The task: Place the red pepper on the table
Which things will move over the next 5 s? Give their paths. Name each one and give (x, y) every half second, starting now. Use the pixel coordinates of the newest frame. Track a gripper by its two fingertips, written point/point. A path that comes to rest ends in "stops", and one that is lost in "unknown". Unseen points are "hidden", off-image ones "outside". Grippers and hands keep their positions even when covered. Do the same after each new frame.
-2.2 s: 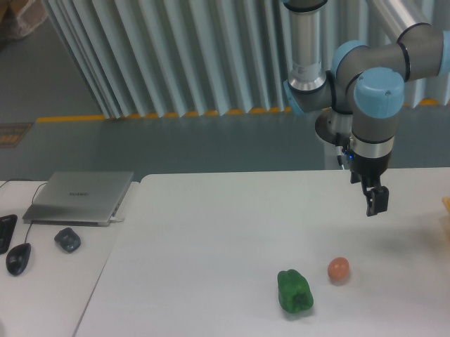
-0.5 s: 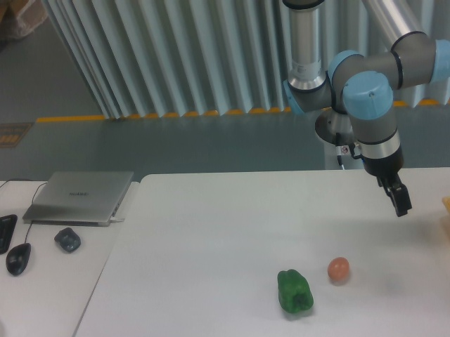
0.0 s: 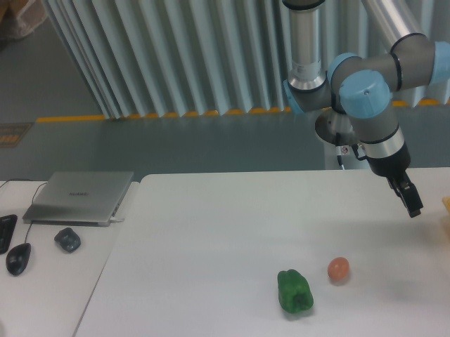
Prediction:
gripper: (416, 214)/(397, 188) (411, 216)/(393, 189) (419, 218)/(400, 193) (443, 214)/(423, 188) outside outside outside outside outside outside outside

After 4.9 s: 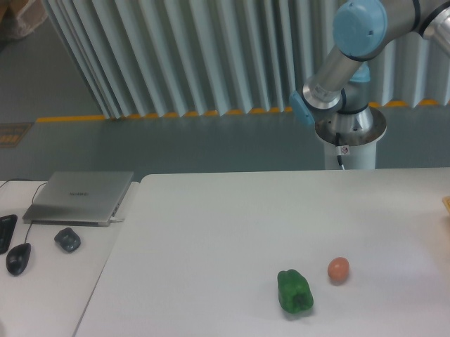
red bell pepper: hidden hidden hidden hidden (421, 229) (367, 233) (326, 234) (319, 240) (313, 246) (307, 252) (308, 258)
gripper: outside outside outside outside (426, 237)/(419, 220) (367, 242)/(359, 225) (322, 241)/(316, 225) (313, 256)/(305, 242) (311, 259)/(304, 245) (308, 262)/(298, 241) (308, 264)/(296, 237)

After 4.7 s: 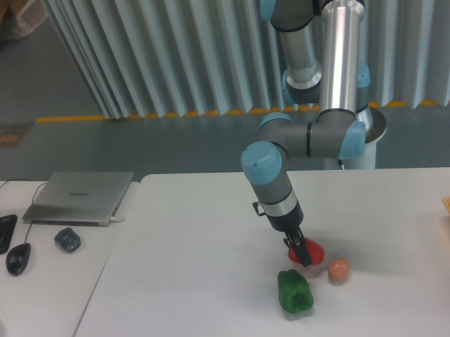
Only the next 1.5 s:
red bell pepper: (307, 252) (309, 261) stops
brown egg: (338, 270) (346, 275) (345, 273) (339, 267)
gripper: (309, 264)/(297, 237) (308, 263)/(296, 237) (318, 254)/(303, 228) (335, 239)/(318, 211)

